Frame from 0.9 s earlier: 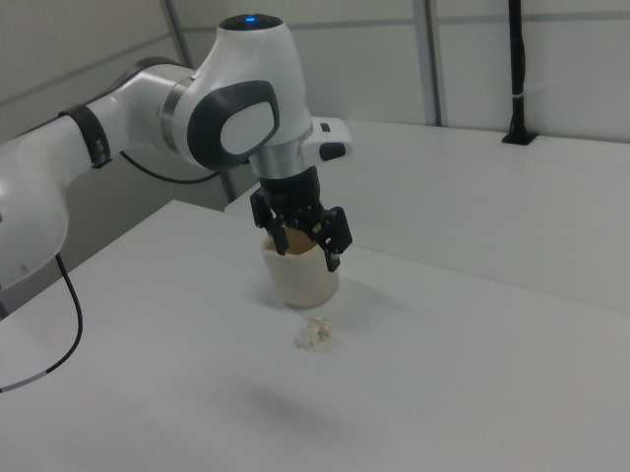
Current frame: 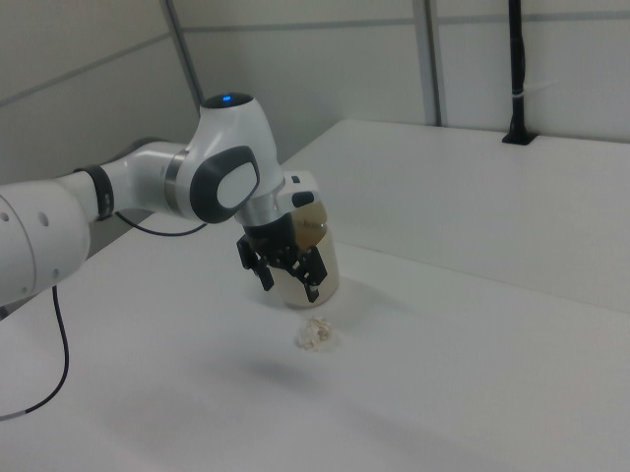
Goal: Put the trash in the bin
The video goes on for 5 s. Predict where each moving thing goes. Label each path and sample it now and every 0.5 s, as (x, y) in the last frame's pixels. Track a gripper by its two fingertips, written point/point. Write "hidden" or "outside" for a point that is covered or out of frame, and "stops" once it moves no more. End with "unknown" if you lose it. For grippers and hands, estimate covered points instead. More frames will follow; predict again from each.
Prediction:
crumpled white paper: (315, 333) (315, 333) (316, 333) (317, 332) (323, 312) (333, 279) (328, 262) (313, 259) (298, 255) hidden hidden
gripper: (313, 298)/(271, 288) (323, 317)/(287, 309) (326, 329)/(293, 323) (323, 335)/(299, 332) (316, 336)/(308, 334) (328, 290)/(321, 289) (309, 262)/(303, 260) (280, 240)/(275, 238) (282, 244)/(269, 237) (283, 236)/(257, 224) (285, 258)/(248, 254)

